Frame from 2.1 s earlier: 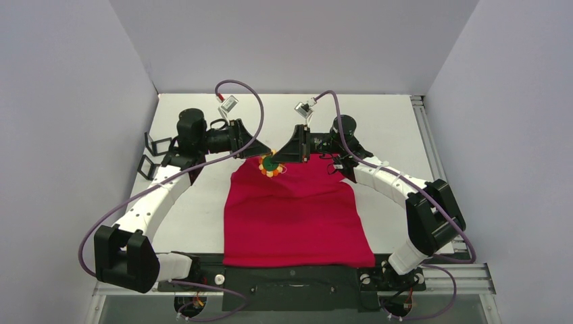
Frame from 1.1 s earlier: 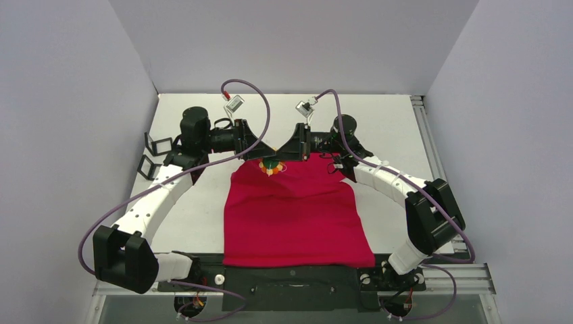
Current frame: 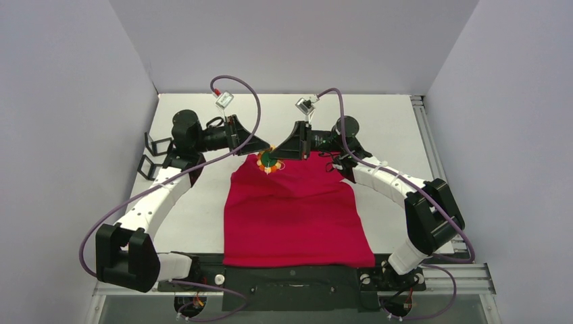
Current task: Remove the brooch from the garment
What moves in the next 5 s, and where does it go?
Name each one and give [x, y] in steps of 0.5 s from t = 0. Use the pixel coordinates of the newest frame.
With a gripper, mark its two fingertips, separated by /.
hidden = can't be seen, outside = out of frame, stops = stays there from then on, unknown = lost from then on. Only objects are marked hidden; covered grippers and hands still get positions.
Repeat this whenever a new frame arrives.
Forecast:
robot's left gripper: [268, 144]/[270, 144] [273, 143]/[276, 144] [250, 130]/[255, 134] [256, 157]/[262, 174] [267, 160]/[274, 180] [267, 163]/[273, 182] [270, 157]/[275, 171] [270, 151]/[273, 158] [268, 151]/[270, 154] stops

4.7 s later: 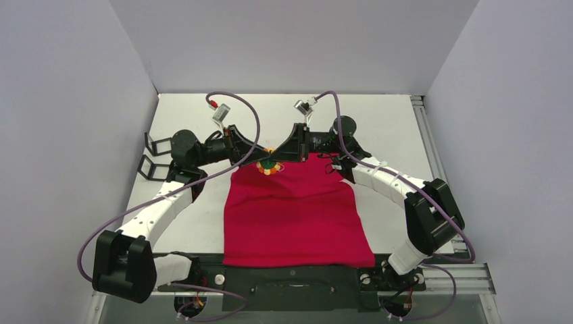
robot's left gripper: [269, 151]/[270, 152] [270, 153]/[270, 154] [272, 156]/[272, 158] [273, 157]/[273, 159] [275, 157]/[275, 159] [276, 157]/[276, 160] [275, 151]/[274, 156] [267, 149]/[267, 151] [267, 155]/[268, 157] [274, 164]/[274, 165] [276, 163]/[276, 163]

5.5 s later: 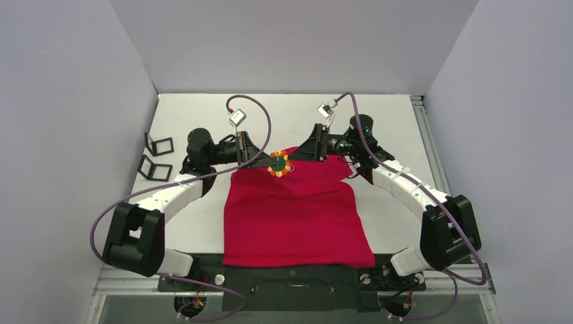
robot's left gripper: [277, 161]/[277, 161] [277, 159]/[277, 159] [280, 166]/[280, 166] [280, 166]/[280, 166] [280, 166]/[280, 166] [270, 162]/[270, 164] [270, 165]/[276, 178] [279, 171]/[285, 183] [281, 165]/[286, 175] [280, 154]/[286, 160] [281, 155]/[284, 158]
robot's right gripper: [288, 157]/[291, 158] [292, 159]/[296, 162] [282, 164]/[283, 166] stops

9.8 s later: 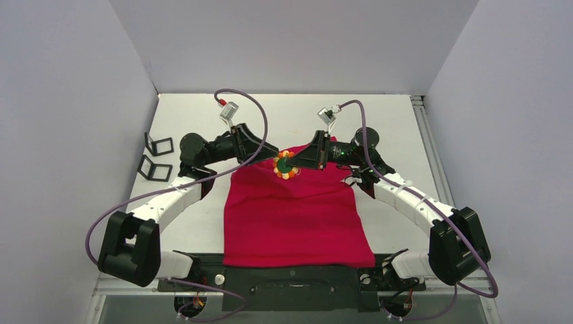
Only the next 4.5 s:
orange flower brooch with green centre: [286, 165] [285, 165] [230, 148] [181, 148] hidden hidden hidden [168, 142] stops
robot's left gripper: [278, 149]/[278, 152] [281, 159]/[281, 159] [242, 139]/[242, 139] [178, 145]/[178, 145] [166, 132]/[166, 132] [162, 136]/[162, 136] [163, 134]/[170, 138] [179, 125]/[202, 132] [255, 142]/[265, 152] [262, 197]/[263, 201]
robot's right gripper: [286, 162]/[286, 162] [284, 162]/[284, 162] [289, 154]/[292, 151] [301, 153]/[309, 150] [310, 159]/[319, 156] [313, 160]/[321, 157] [313, 160]/[321, 157] [313, 163]/[322, 161] [311, 164]/[317, 163] [312, 179]/[316, 179]

